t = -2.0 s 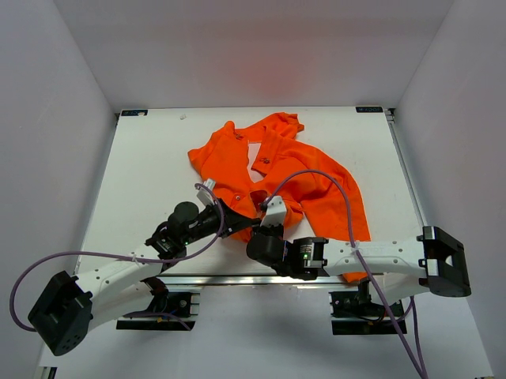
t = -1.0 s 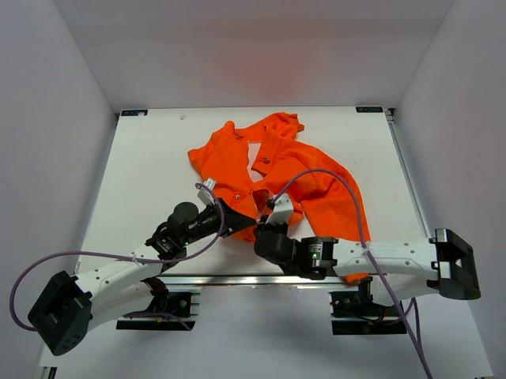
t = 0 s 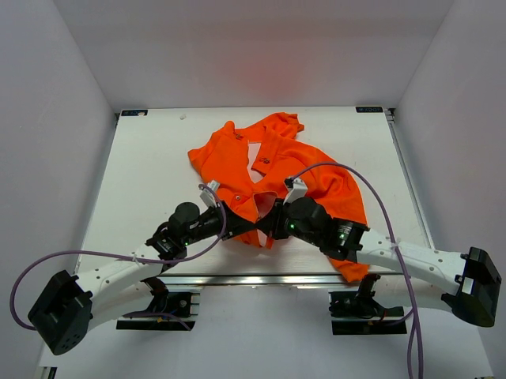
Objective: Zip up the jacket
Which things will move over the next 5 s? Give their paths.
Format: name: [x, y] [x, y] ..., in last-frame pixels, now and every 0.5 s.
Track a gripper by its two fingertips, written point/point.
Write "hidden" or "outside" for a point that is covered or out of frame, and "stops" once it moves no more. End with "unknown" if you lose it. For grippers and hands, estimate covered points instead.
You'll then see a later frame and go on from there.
robot's left gripper: [255, 224]/[255, 224] [250, 229]/[250, 229] [249, 230]/[249, 230] [251, 231]/[251, 231] [251, 231]/[251, 231] [253, 228]/[253, 228] [256, 221]/[256, 221] [253, 207]/[253, 207] [255, 202]/[255, 202] stops
robot's right gripper: [256, 225]/[256, 225] [269, 268]/[269, 268] [269, 275]/[280, 266] [272, 260]/[286, 251] [268, 254]/[274, 251] [268, 247]/[268, 247] [268, 214]/[268, 214] [266, 212]/[266, 212] [265, 210]/[265, 210] [263, 205]/[263, 205] [264, 202]/[264, 202]

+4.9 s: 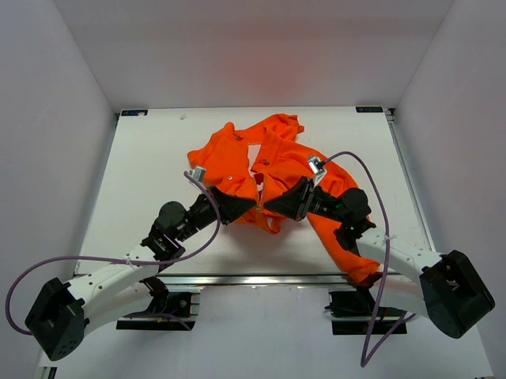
robot's left gripper: [255, 200]/[255, 200] [255, 200]/[255, 200] [256, 199]/[256, 199] [256, 200]/[256, 200] [255, 201]/[255, 201] [255, 202]/[255, 202] [257, 202]/[257, 202] [258, 200]/[258, 200] [259, 215]/[259, 215] [261, 230]/[261, 230] [260, 228]/[260, 228]
robot's right gripper: [264, 203]/[264, 203] [264, 201]/[264, 201] [264, 199]/[264, 199] [264, 199]/[264, 199] [264, 200]/[264, 200] [266, 197]/[266, 197] [264, 195]/[264, 195] [264, 188]/[264, 188] [266, 206]/[266, 206] [267, 221]/[277, 223] [276, 241]/[285, 238]

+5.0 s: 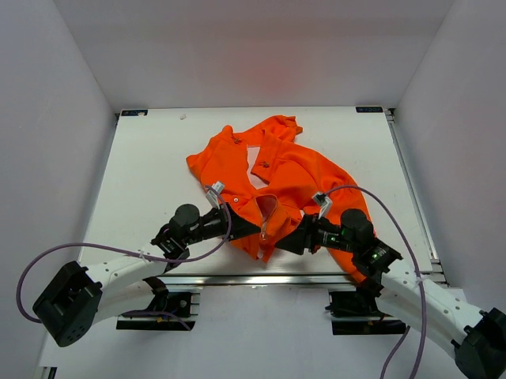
robot's left gripper: [260, 228]/[260, 228] [260, 227]/[260, 227] [259, 225]/[259, 225] [259, 225]/[259, 225] [259, 225]/[259, 225] [259, 225]/[259, 225] [259, 225]/[259, 225] [258, 225]/[258, 225] [257, 230]/[257, 230] [258, 234]/[258, 234] [256, 241]/[256, 241]
robot's right gripper: [275, 244]/[284, 241] [258, 249]/[264, 245] [257, 235]/[264, 232] [258, 234]/[261, 233] [254, 235]/[259, 233] [252, 237]/[257, 235] [254, 237]/[257, 236] [255, 236]/[255, 236] [261, 237]/[261, 237] [262, 232]/[262, 232] [261, 221]/[261, 221]

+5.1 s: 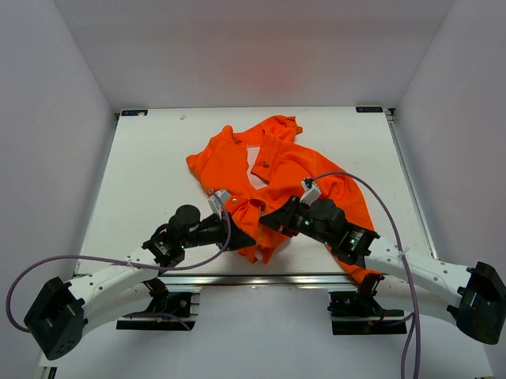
robot's left gripper: [255, 242]/[255, 242] [241, 258]/[241, 258] [236, 267]/[236, 267] [238, 263]/[238, 263] [240, 261]/[240, 261] stops
robot's right gripper: [260, 218]/[260, 218] [256, 206]/[256, 206] [254, 215]/[254, 215] [259, 229]/[259, 229] [259, 238]/[261, 238] [257, 237]/[259, 237] [255, 245]/[257, 244] [252, 242]/[254, 240] [250, 241]/[251, 240] [252, 239]/[253, 238] [252, 244]/[256, 239]

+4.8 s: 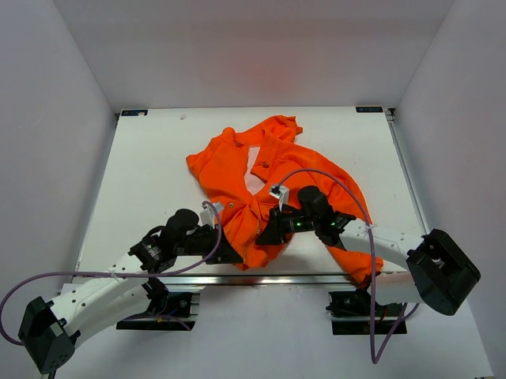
robot's left gripper: [242, 260]/[242, 260] [243, 259]/[243, 259] [243, 258]/[243, 258] [243, 258]/[243, 258] [243, 258]/[243, 258] [242, 258]/[242, 258] [238, 250]/[238, 250] [226, 250]/[226, 250] [218, 261]/[218, 261] [218, 258]/[218, 258] [206, 261]/[224, 250]
robot's right gripper: [256, 242]/[257, 240] [249, 241]/[254, 236] [252, 238]/[254, 236] [260, 236]/[260, 236] [258, 236]/[259, 235] [258, 231]/[258, 231] [260, 200]/[260, 200] [239, 181]/[239, 181] [264, 139]/[264, 139] [270, 123]/[270, 123] [268, 107]/[290, 101]

